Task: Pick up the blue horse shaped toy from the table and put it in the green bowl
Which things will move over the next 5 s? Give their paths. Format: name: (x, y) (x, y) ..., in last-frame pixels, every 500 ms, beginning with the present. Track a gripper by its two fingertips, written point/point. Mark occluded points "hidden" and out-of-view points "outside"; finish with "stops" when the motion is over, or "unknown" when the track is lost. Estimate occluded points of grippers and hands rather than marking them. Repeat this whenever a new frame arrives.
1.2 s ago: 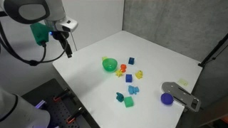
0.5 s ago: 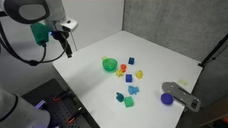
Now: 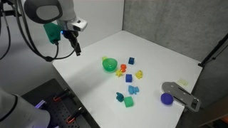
teal horse toy: (120, 97) (120, 97) (120, 97) (120, 97) (120, 97) (120, 97) (120, 97) (120, 96) (118, 87) (117, 73) (114, 62)
gripper: (77, 56)/(73, 47) (93, 57)/(88, 49) (104, 67)/(100, 59) (111, 79)/(108, 70) (116, 93)/(114, 83) (118, 99)/(117, 89) (118, 101)/(118, 91) (118, 98)/(117, 94) (116, 90)/(116, 87) (114, 74)/(114, 73) (112, 62)/(112, 61)

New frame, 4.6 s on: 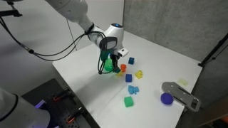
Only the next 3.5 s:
teal horse toy: (116, 70) (113, 61) (112, 62) (111, 63) stops
gripper: (114, 71)/(114, 70) (111, 61)/(111, 60) (110, 63)/(110, 62) (109, 64)/(108, 61) (110, 60)/(108, 55) (111, 58)/(109, 52) (105, 57)/(102, 50) (104, 55)/(98, 49)

